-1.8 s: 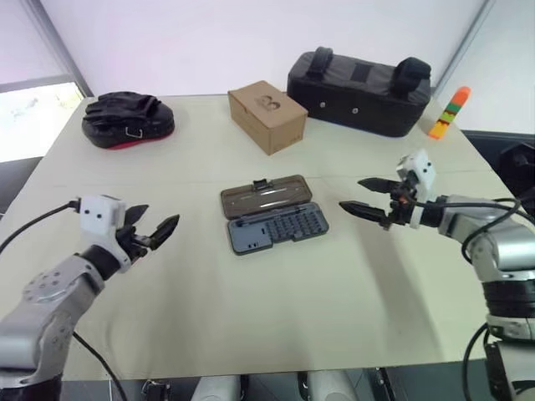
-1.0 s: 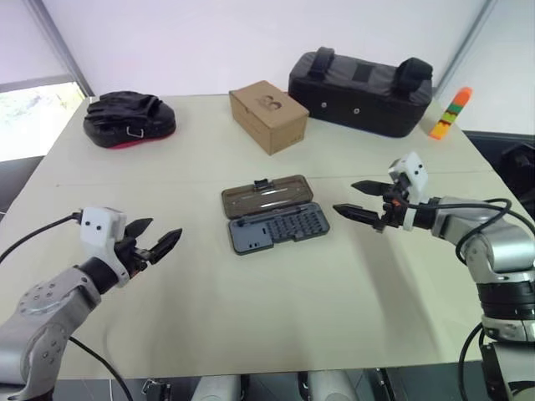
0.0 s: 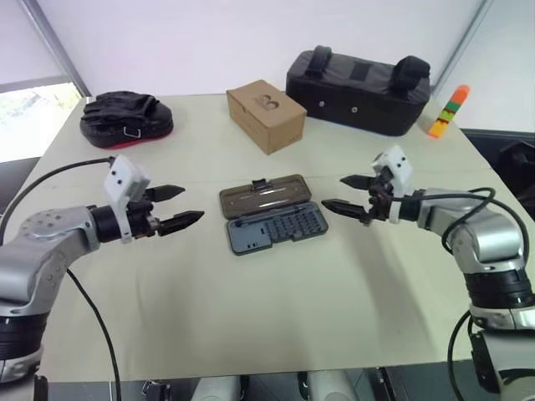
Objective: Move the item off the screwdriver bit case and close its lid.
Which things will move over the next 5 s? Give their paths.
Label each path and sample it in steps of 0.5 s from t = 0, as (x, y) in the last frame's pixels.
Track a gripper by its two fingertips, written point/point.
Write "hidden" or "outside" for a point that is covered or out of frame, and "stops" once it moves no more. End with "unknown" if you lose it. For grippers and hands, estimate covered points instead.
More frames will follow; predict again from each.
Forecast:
screwdriver bit case with translucent lid: (273, 216) (273, 216) (273, 216) (278, 209) (279, 216) (272, 239) (268, 250) stops
left gripper: (186, 190)/(205, 212) (196, 179)/(213, 200) (223, 182)/(238, 204) (235, 186)/(242, 196) (235, 193)/(238, 196) (235, 205)/(238, 209) (237, 208)/(238, 217) (240, 203)/(239, 222) (237, 188)/(239, 212) (222, 181)/(233, 206) (219, 220)/(224, 226)
right gripper: (339, 180)/(321, 202) (328, 191)/(313, 218) (320, 205)/(301, 234) (318, 211)/(297, 238) (321, 211)/(298, 237) (330, 214)/(309, 241) (335, 216)/(315, 243) (333, 217)/(313, 243) (330, 217)/(311, 243) (326, 216)/(310, 243) (325, 200)/(309, 228)

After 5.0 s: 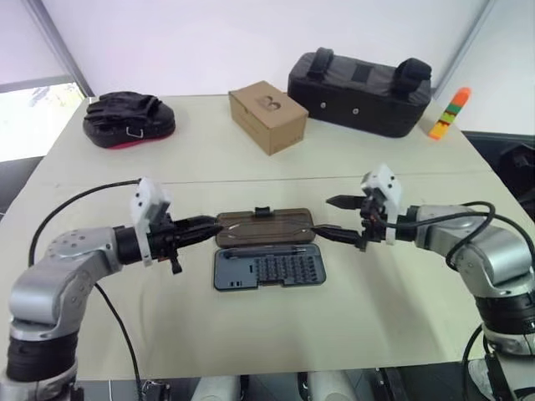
screwdriver bit case with translucent lid: (268, 250) (268, 250) (268, 250) (268, 250) (268, 252) (265, 252) (263, 248) stops
left gripper: (219, 220)/(224, 226) (237, 255)/(240, 260) (234, 275)/(236, 279) (234, 279)/(236, 283) (233, 280)/(234, 284) (238, 282)/(239, 286) (251, 277)/(252, 282) (189, 210)/(191, 212) (217, 215)/(219, 218) (223, 213)/(224, 217) (233, 217)/(234, 220)
right gripper: (325, 200)/(309, 228) (315, 190)/(299, 218) (309, 193)/(295, 220) (300, 198)/(290, 221) (298, 208)/(294, 217) (295, 209)/(294, 213) (297, 207)/(296, 211) (296, 206)/(295, 209) (294, 201)/(293, 205) (297, 184)/(293, 211) (312, 176)/(301, 209)

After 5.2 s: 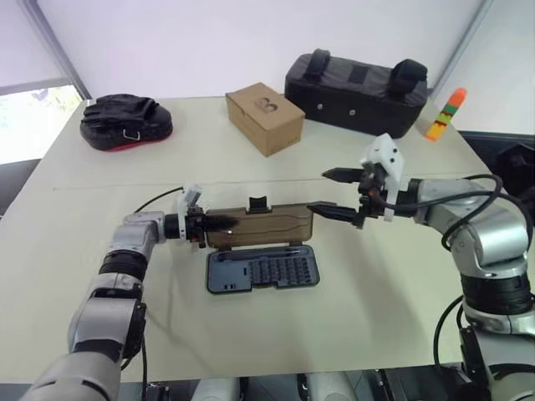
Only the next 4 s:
screwdriver bit case with translucent lid: (262, 248) (263, 264) (266, 270) (267, 272) (267, 272) (267, 269) stops
left gripper: (238, 220)/(239, 223) (247, 229)/(247, 232) (255, 224)/(256, 227) (257, 227)/(258, 230) (268, 238)/(268, 241) (268, 242)/(267, 245) (267, 241)/(265, 245) (268, 226)/(267, 229) (273, 202)/(273, 206)
right gripper: (321, 175)/(306, 206) (326, 174)/(308, 201) (320, 178)/(308, 199) (304, 256)/(301, 265) (275, 305)/(276, 309) (272, 290)/(273, 294) (267, 285)/(268, 289) (280, 290)/(280, 293) (304, 297)/(304, 301)

